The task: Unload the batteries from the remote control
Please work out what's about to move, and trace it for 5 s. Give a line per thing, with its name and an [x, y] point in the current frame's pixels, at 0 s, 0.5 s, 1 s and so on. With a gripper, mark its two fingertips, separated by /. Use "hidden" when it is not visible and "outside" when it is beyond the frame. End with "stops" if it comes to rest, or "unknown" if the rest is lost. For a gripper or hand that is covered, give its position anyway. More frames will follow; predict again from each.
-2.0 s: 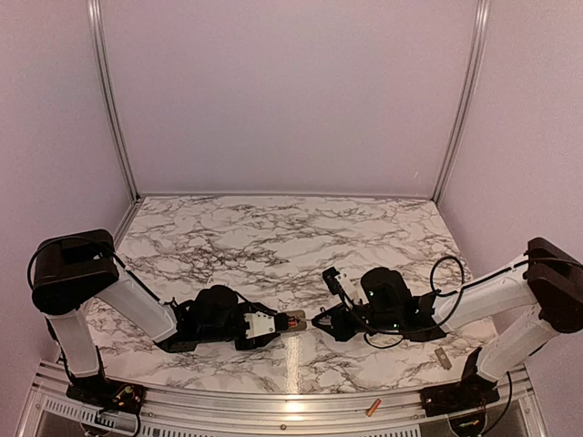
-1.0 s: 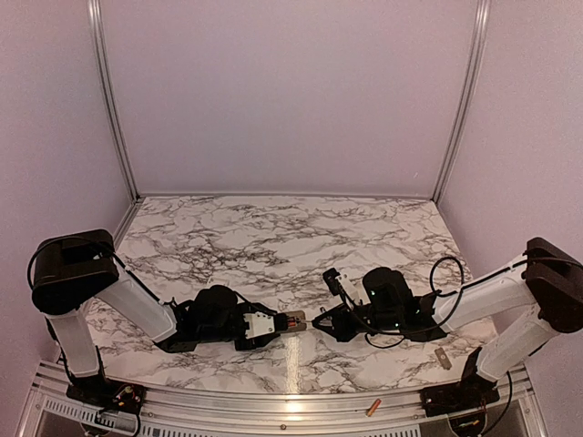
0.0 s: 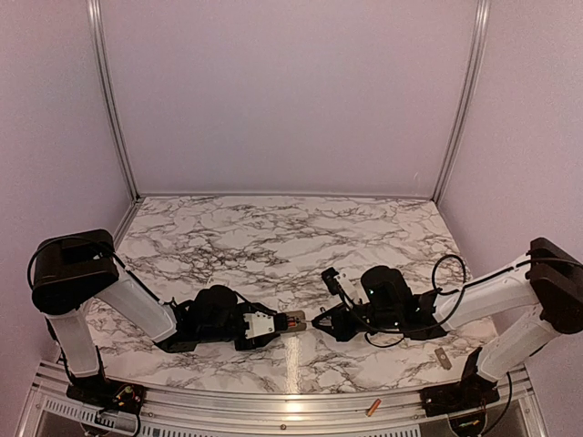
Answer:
clear-handled screwdriver: [325, 320] [324, 320] [322, 321] [318, 322] [315, 323] [313, 323] [312, 322] [314, 314] [318, 315] [323, 321] [322, 325]
dark battery: [288, 320] [288, 320] [289, 319] [290, 318] [291, 318] [317, 377] [341, 389] [355, 395] [363, 398] [369, 400] [370, 401]
orange battery: [288, 324] [288, 324] [289, 324] [290, 323] [291, 322] [294, 322] [291, 325] [286, 328] [283, 330] [282, 333] [282, 336]
robot's right gripper: [311, 324]/[313, 323] [310, 324]/[312, 323] [311, 325]/[313, 324] [311, 326]/[313, 324] [306, 327]/[308, 325] [297, 328]/[299, 326] [298, 322]/[300, 320] [302, 314]/[304, 312] [307, 318]/[309, 316] [313, 325]/[314, 321] [310, 332]/[312, 328]

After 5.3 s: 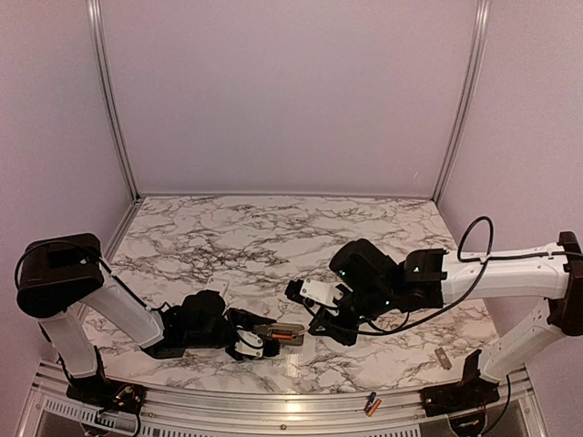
gray remote control: [276, 332] [276, 334] [275, 336] [274, 337] [272, 337] [271, 336] [270, 335] [270, 335] [270, 334] [270, 330] [271, 320]
clear-handled screwdriver: [321, 327] [317, 327] [311, 329] [306, 328] [303, 324] [300, 322] [296, 321] [293, 321] [295, 321] [300, 316] [310, 303]
orange battery: [281, 337] [281, 338] [281, 341] [280, 342] [278, 342] [277, 340] [276, 339] [282, 356] [283, 363] stops
robot's right gripper: [310, 333]/[311, 329] [306, 334]/[307, 331] [301, 334]/[302, 330] [297, 338]/[298, 335] [293, 331]/[294, 328] [292, 326]/[292, 323] [287, 330]/[287, 327] [287, 328]/[287, 326] [288, 326]/[288, 324] [295, 323]/[295, 320] [300, 308]/[301, 305]

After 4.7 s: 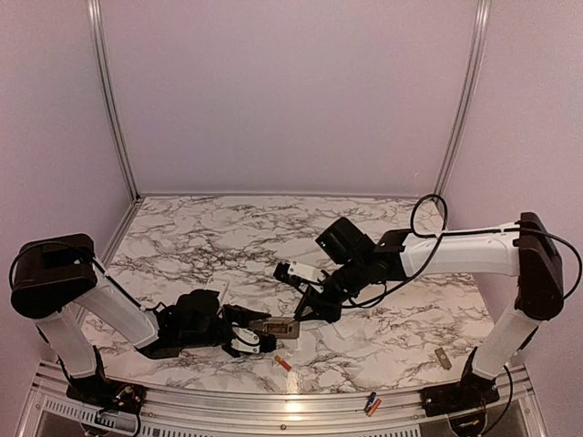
gray remote control: [271, 328] [271, 313] [271, 299] [244, 285] [208, 272] [191, 268] [191, 275] [189, 288] stops
clear-handled screwdriver: [303, 313] [316, 293] [330, 273] [340, 277] [349, 287] [356, 297] [359, 303] [362, 307] stops
robot's left gripper: [269, 317]/[268, 337] [268, 311]/[269, 332] [263, 293]/[268, 314] [237, 254]/[252, 269] [193, 252]/[211, 258] [178, 273]/[195, 276] [179, 283]/[197, 284] [174, 282]/[202, 284] [171, 261]/[202, 263] [156, 227]/[193, 227] [145, 218]/[182, 219]
robot's right gripper: [297, 318]/[298, 315] [305, 301]/[307, 298] [321, 273]/[323, 270] [340, 258]/[343, 256] [345, 273]/[348, 272] [348, 280]/[351, 279] [351, 287]/[354, 286] [347, 287]/[358, 284] [337, 267]/[368, 258] [339, 231]/[376, 222] [368, 226]/[404, 217]

